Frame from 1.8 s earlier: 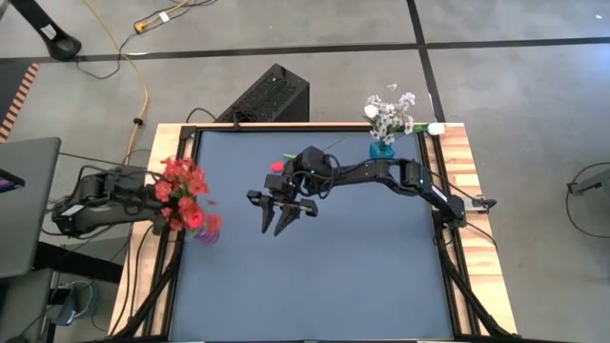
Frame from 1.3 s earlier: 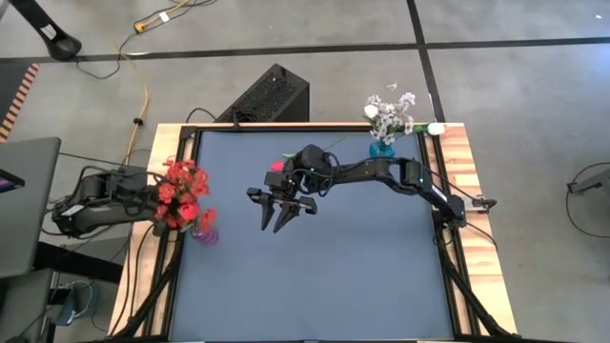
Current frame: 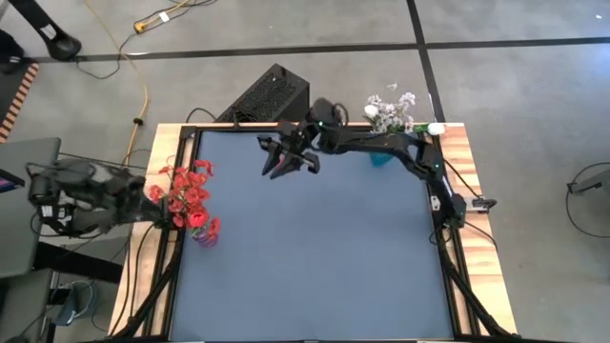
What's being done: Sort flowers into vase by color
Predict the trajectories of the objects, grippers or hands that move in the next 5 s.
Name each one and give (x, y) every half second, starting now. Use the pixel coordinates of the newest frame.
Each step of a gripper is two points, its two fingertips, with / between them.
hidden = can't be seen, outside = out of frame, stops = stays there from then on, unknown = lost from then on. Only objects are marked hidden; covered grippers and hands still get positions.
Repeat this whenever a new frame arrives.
red tulip: (301, 157) (301, 157) (301, 157) (301, 157) (301, 158) (296, 157) (269, 161) (246, 211) (233, 249) (226, 211) (220, 146)
robot's left gripper: (161, 212)/(156, 219) (155, 181)/(152, 191) (157, 178)/(154, 188) (168, 181)/(166, 191) (172, 183)/(171, 193) (172, 183)/(171, 193) (172, 184)/(170, 193) (152, 190)/(149, 199) (170, 216)/(162, 226) (170, 193)/(162, 205) (180, 149)/(177, 162)
robot's right gripper: (272, 177)/(264, 174) (268, 150)/(268, 143) (291, 164)/(291, 158) (317, 157)/(316, 149) (324, 159)/(323, 155) (321, 155)/(321, 155) (298, 161)/(298, 161) (280, 213)/(280, 213) (256, 260)/(256, 260) (244, 245)/(244, 245) (240, 166)/(239, 166)

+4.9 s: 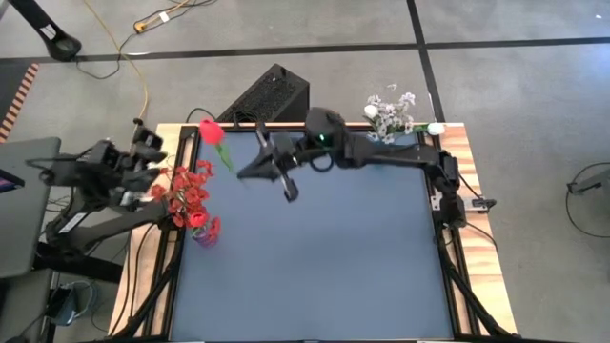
red tulip: (220, 148) (222, 140) (223, 131) (224, 126) (224, 126) (223, 123) (220, 122) (211, 120) (196, 128) (152, 170) (125, 198)
robot's left gripper: (165, 155)/(160, 168) (223, 124)/(223, 135) (242, 127)/(242, 138) (238, 134)/(238, 145) (233, 140)/(231, 152) (242, 138)/(241, 150) (239, 137)/(238, 149) (240, 144)/(240, 144) (219, 145)/(219, 145) (139, 208)/(139, 208) (155, 221)/(155, 221)
robot's right gripper: (238, 177)/(238, 176) (243, 144)/(243, 144) (243, 145)/(243, 145) (245, 147)/(245, 147) (244, 145)/(244, 144) (243, 147)/(243, 147) (242, 144)/(242, 143) (243, 147)/(242, 145) (260, 150)/(258, 139) (264, 156)/(262, 146) (265, 159)/(263, 148)

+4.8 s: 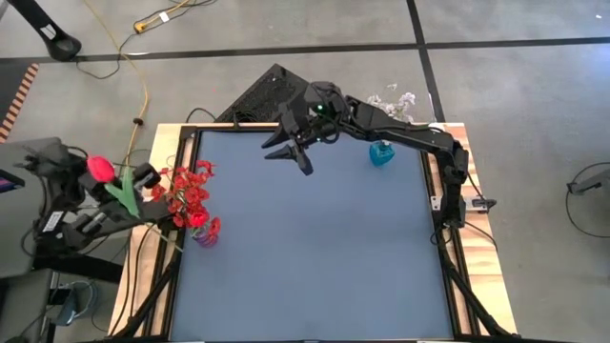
red tulip: (125, 195) (126, 201) (127, 204) (129, 197) (132, 191) (145, 185) (158, 179) (164, 181) (170, 186) stops
robot's left gripper: (142, 222)/(142, 222) (163, 223)/(163, 223) (133, 233)/(133, 233) (159, 213)/(159, 213) (149, 210)/(149, 210) (158, 193)/(158, 193) (174, 199)/(174, 199) (179, 207)/(179, 207) (181, 208)/(181, 208) (181, 213)/(181, 213) (183, 208)/(183, 213)
robot's right gripper: (266, 158)/(263, 148) (264, 162)/(261, 152) (263, 164)/(260, 154) (263, 168)/(260, 158) (266, 173)/(262, 163) stops

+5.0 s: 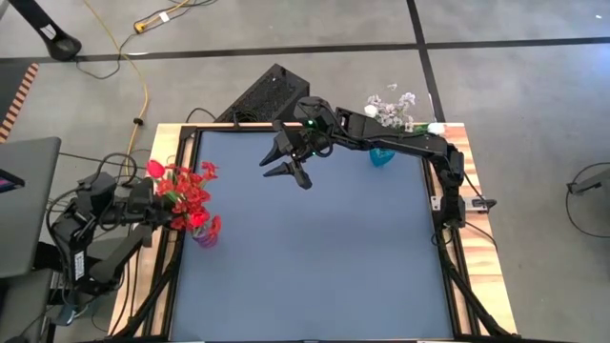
red tulip: (170, 188) (165, 175) (166, 175) (167, 174) (167, 174) (168, 175) (173, 180) (175, 186) (178, 190) (179, 192) (181, 195)
robot's left gripper: (183, 208)/(183, 213) (174, 203)/(175, 210) (177, 202)/(178, 208) (174, 195)/(176, 201) (175, 192)/(178, 197) (180, 189)/(182, 194) (182, 194)/(182, 195) (183, 203)/(183, 203) (183, 207)/(183, 207) (191, 209)/(191, 210) (187, 209)/(187, 215)

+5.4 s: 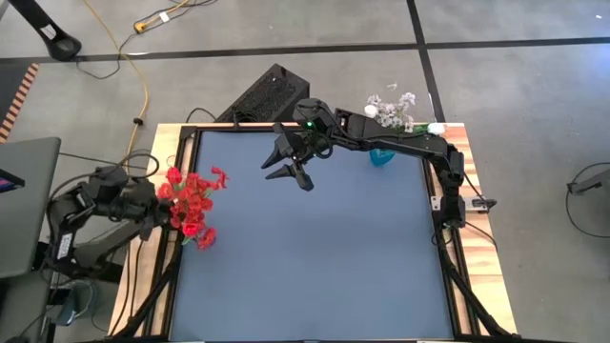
red tulip: (182, 196) (183, 196) (181, 196) (192, 193) (200, 191) (203, 191) (207, 192) (182, 204) (178, 197) stops
robot's left gripper: (177, 213)/(178, 218) (166, 173)/(171, 180) (159, 136)/(167, 141) (179, 130)/(186, 135) (220, 133)/(225, 139) (233, 143)/(237, 149) (238, 154)/(241, 160) (240, 162)/(243, 167) (239, 162)/(242, 167) (233, 165)/(236, 170) (232, 164)/(235, 169)
robot's right gripper: (266, 179)/(262, 169) (272, 168)/(269, 158) (282, 156)/(280, 147) (307, 155)/(305, 150) (331, 170)/(331, 169) (320, 196)/(320, 196) (329, 216)/(329, 215) (343, 206)/(343, 206) (346, 189)/(346, 188) (361, 174)/(362, 173) (372, 173)/(372, 173)

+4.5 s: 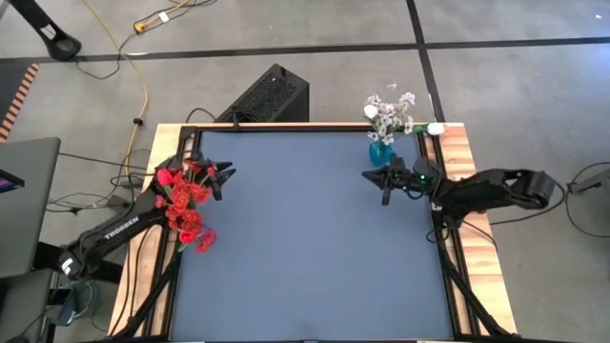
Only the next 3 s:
robot's right gripper: (361, 174)/(362, 173) (372, 173)/(372, 173) (377, 175)/(377, 174) stops

